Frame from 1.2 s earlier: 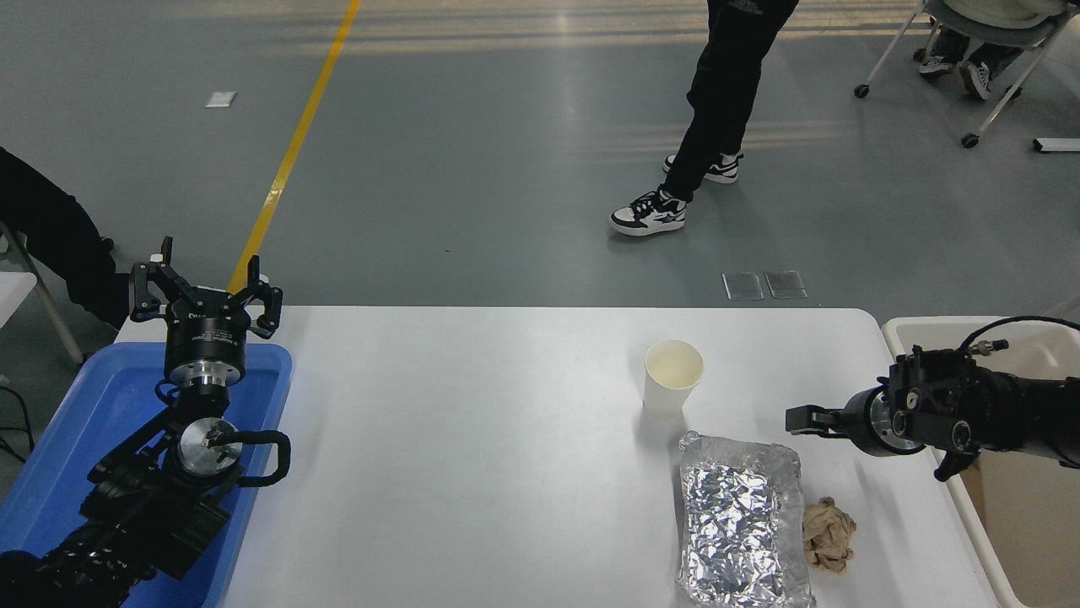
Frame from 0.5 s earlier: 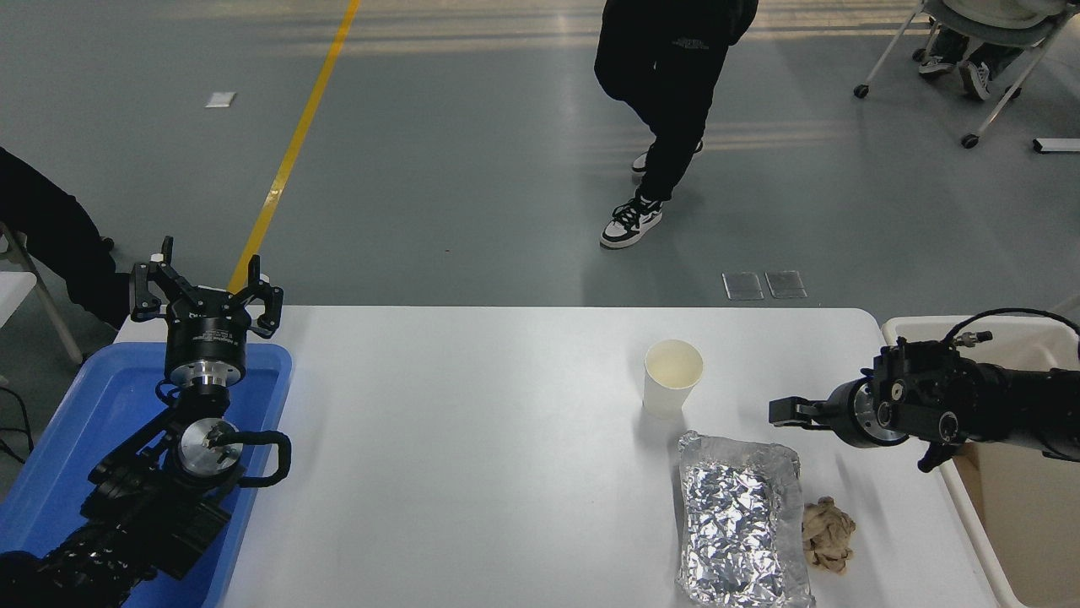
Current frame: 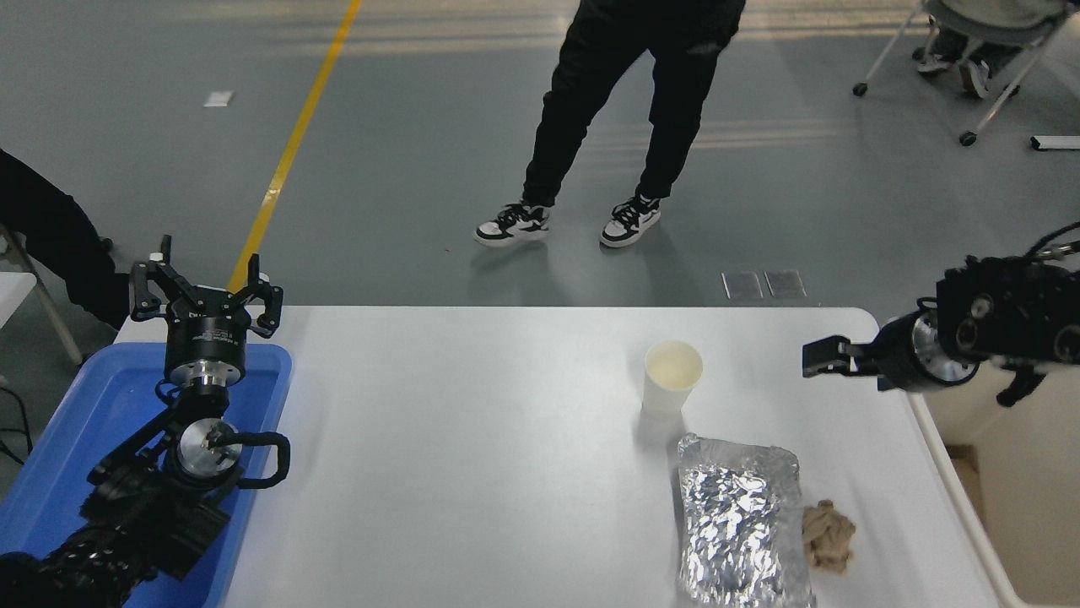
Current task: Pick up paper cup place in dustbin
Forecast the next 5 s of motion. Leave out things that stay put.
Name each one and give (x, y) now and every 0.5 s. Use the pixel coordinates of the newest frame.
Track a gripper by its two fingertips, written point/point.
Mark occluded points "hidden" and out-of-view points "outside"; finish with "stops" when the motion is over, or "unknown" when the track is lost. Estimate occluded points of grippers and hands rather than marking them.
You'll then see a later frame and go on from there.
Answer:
white paper cup: (672, 377) (672, 377) (672, 377) (672, 377) (672, 377) (672, 377) (672, 377) (676, 381) (680, 376) (750, 315) (815, 238)
robot's right gripper: (811, 369)/(881, 381) (833, 316)/(918, 322) (808, 343)/(907, 341) (775, 359)/(874, 357) (781, 383)/(869, 373) (741, 341)/(812, 330) (692, 346)/(749, 344) (710, 377)/(710, 377) (707, 368)/(707, 368) (761, 320)/(761, 320) (849, 209)/(849, 209)

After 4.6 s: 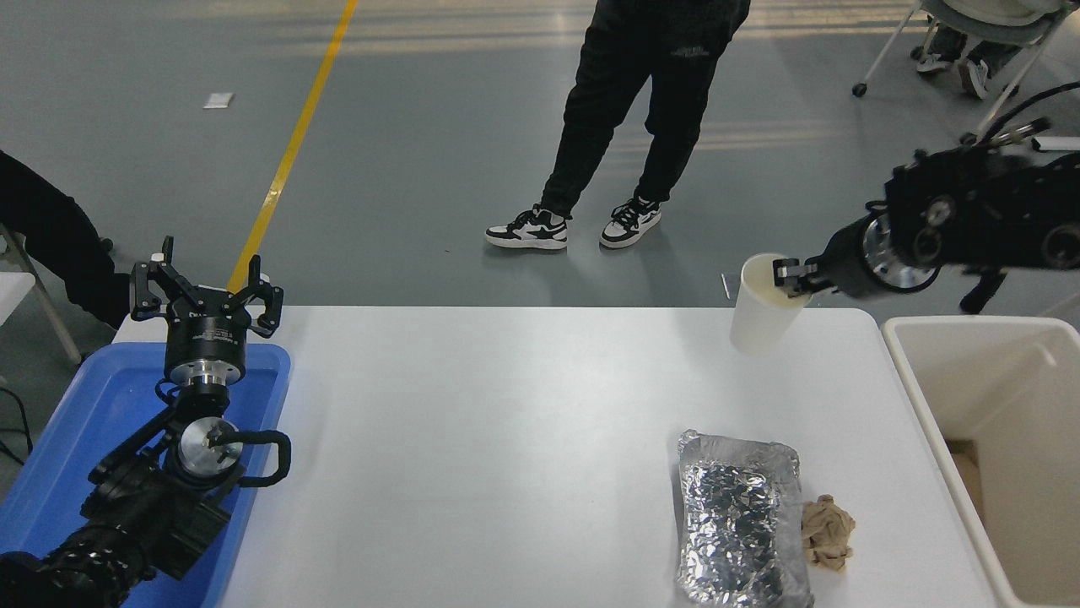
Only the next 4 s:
white paper cup: (766, 302) (826, 224) (971, 206) hidden (1070, 443) (1036, 470) hidden hidden hidden
robot's right gripper: (785, 299)/(785, 299) (860, 203)/(860, 203) (1015, 187)/(1015, 187) outside outside (1066, 455)/outside outside (928, 303)/(1008, 324) (755, 316)/(841, 319)

